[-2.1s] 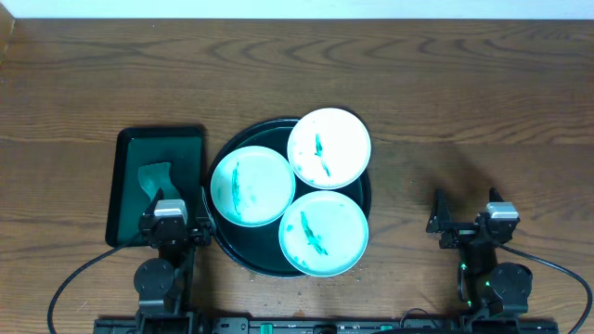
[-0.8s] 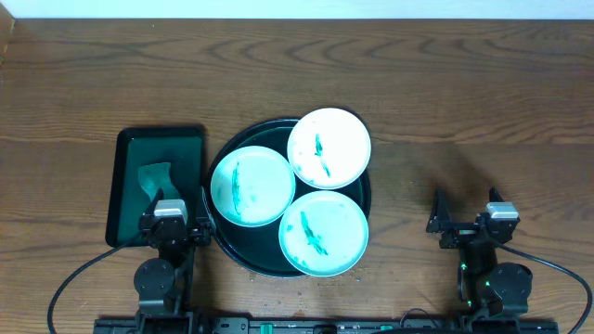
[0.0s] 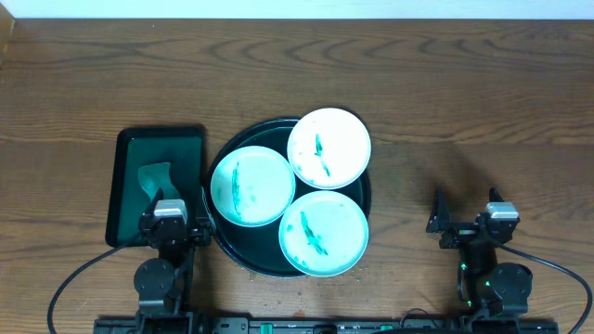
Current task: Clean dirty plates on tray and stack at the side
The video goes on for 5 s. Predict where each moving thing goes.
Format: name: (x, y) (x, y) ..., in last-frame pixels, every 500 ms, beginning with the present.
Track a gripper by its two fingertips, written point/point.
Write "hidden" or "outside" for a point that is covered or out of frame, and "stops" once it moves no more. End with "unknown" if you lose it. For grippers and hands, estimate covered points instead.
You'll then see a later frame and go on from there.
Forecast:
robot's left gripper: (163, 190)/(200, 188) (163, 190)/(200, 188) (163, 192)/(200, 190) (153, 164)/(192, 162) (147, 143)/(187, 142) (168, 143)/(203, 140) (125, 152)/(161, 140) (111, 156)/(146, 143) (111, 156)/(146, 143) (116, 165)/(150, 152) (141, 184)/(164, 177)
robot's right gripper: (439, 188)/(489, 188) (439, 188)/(489, 188) (439, 188)/(490, 188) (443, 171)/(496, 171) (435, 147)/(487, 146) (391, 130)/(421, 130) (296, 153)/(315, 151) (285, 185)/(298, 183) (288, 184)/(298, 183) (289, 180)/(289, 180) (289, 179)/(289, 179)

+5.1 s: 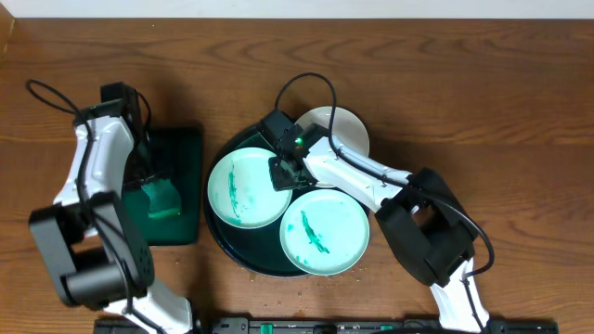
green sponge: (160, 190) (161, 191) (160, 188) (200, 179) (228, 183) (239, 189) (242, 189) (239, 187) (249, 193) (251, 194) (215, 176)
robot's left gripper: (144, 185)/(164, 179) (162, 190)/(167, 189) (161, 187)/(162, 187) (192, 161)/(194, 160) (227, 187)/(229, 186) (251, 187)/(253, 186) (223, 184)/(225, 184) (243, 184)/(244, 183) (236, 187)/(238, 186) (261, 189)/(263, 189) (204, 169)/(206, 168)

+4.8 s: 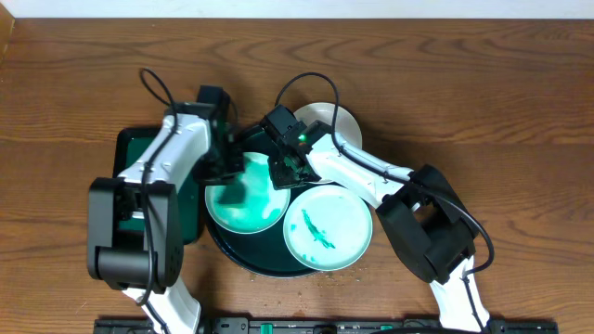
mint green plate: (248, 193) (248, 193) (245, 193) (250, 173) (261, 145) (263, 146) (294, 126) (420, 122) (438, 144) (424, 172) (421, 177)
green sponge: (231, 185) (190, 162) (152, 161) (136, 166) (136, 166) (136, 166) (137, 166) (137, 166) (138, 166) (138, 165) (143, 163)
robot's left gripper: (226, 180)/(228, 180) (184, 149)/(186, 149) (140, 151)/(141, 151) (129, 155)/(131, 154) (129, 155)/(131, 154) (129, 155)/(131, 154) (129, 155)/(131, 154) (130, 154)/(132, 153) (130, 154)/(132, 153) (130, 154)/(132, 153) (140, 151)/(142, 150)
robot's right gripper: (286, 180)/(286, 180) (285, 180)/(285, 180) (281, 182)/(281, 182) (290, 155)/(290, 155) (286, 128)/(286, 128) (288, 132)/(288, 132) (311, 121)/(311, 121) (486, 122)/(486, 122) (472, 166)/(472, 166) (453, 175)/(469, 180) (382, 98)/(405, 96)

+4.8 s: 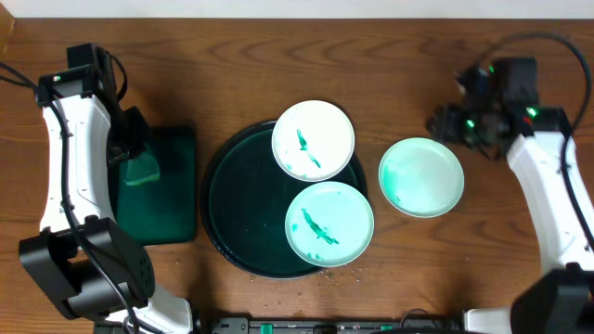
white plate: (313, 141) (313, 141) (292, 148) (270, 161) (251, 182) stops
green sponge: (139, 164) (149, 161) (149, 161) (161, 159) (201, 156) (232, 172) (251, 185) (253, 186) (255, 188) (252, 171) (245, 189)
robot's left gripper: (133, 153)/(135, 152) (143, 150)/(145, 149) (143, 150)/(145, 149) (148, 149)/(150, 148) (200, 142)/(202, 141) (234, 178)/(236, 178) (264, 177)/(266, 177) (222, 178)/(223, 177) (250, 187)/(252, 186) (254, 159)/(255, 158) (234, 190)/(236, 190)
robot's right gripper: (426, 122)/(447, 124) (342, 111)/(357, 107) (343, 123)/(343, 123) (289, 151)/(289, 151) (288, 166)/(288, 166) stops

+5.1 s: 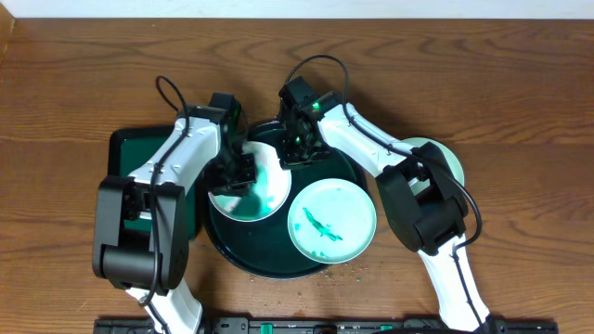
white plate: (249, 181) (249, 181) (249, 180) (249, 180) (280, 163) (300, 157) (302, 160) (302, 160) (298, 161) (285, 167) (281, 166)
mint green plate: (331, 221) (331, 221) (331, 221) (331, 221) (331, 221) (331, 221) (331, 222) (331, 222) (331, 222) (320, 225) (319, 235)
green sponge: (244, 194) (251, 174) (214, 178) (157, 154) (141, 154) stops
robot's left gripper: (246, 193)/(248, 193) (246, 167)/(248, 167) (211, 169)/(212, 168) (151, 138)/(153, 137) (130, 144)/(132, 143) stops
robot's right gripper: (286, 166)/(286, 166) (286, 166)/(286, 166) (286, 166)/(286, 166) (286, 167)/(286, 167) (301, 142)/(301, 142) (307, 114)/(307, 114) (332, 112)/(343, 108) (335, 147)/(347, 149) (323, 160)/(337, 159) (320, 161)/(320, 161) (318, 156)/(318, 156)

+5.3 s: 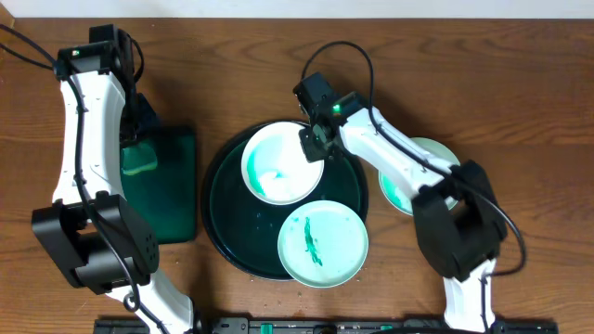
white plate: (282, 163) (282, 130) (289, 124) (289, 137) (366, 131) (420, 145) (420, 177) stops
robot's right gripper: (320, 148)/(320, 148) (310, 111)/(310, 111) (305, 108)/(305, 108) (312, 115)/(312, 115) (413, 104)/(413, 104) (476, 159)/(476, 159) (440, 175)/(453, 180) (370, 197)/(385, 198) (361, 228)/(364, 227) (360, 225)/(360, 225) (353, 213)/(353, 213)

